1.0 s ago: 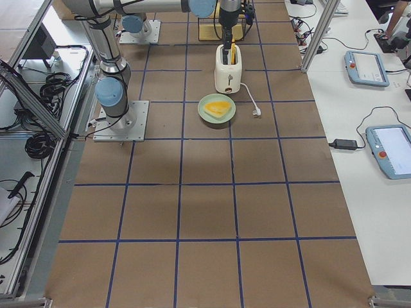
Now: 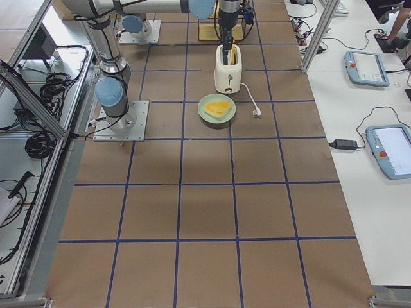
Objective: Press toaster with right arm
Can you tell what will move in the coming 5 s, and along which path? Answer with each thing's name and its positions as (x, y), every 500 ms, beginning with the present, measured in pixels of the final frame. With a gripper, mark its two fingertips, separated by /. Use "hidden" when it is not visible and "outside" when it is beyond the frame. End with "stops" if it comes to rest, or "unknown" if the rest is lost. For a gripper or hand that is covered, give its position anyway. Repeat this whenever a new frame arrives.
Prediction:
robot gripper: (226, 54)/(226, 53) (227, 55)/(228, 54) (229, 56)/(231, 55) (233, 61)/(234, 61) (236, 66)/(237, 66) (235, 70)/(237, 70) (233, 74)/(235, 74) (231, 78)/(233, 78) (230, 81)/(232, 81) (229, 83)/(231, 83) (229, 85)/(231, 85)

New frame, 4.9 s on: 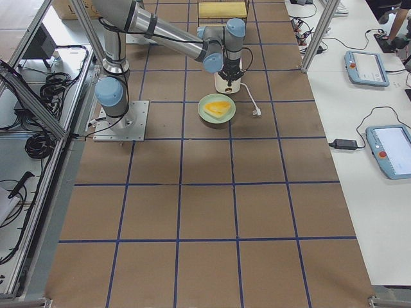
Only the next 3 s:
robot gripper: (229, 85)/(231, 85) (229, 85)/(231, 85) (230, 78)/(232, 78) (233, 66)/(235, 66) (234, 62)/(236, 62) (235, 60)/(236, 59) (236, 58)/(236, 56)

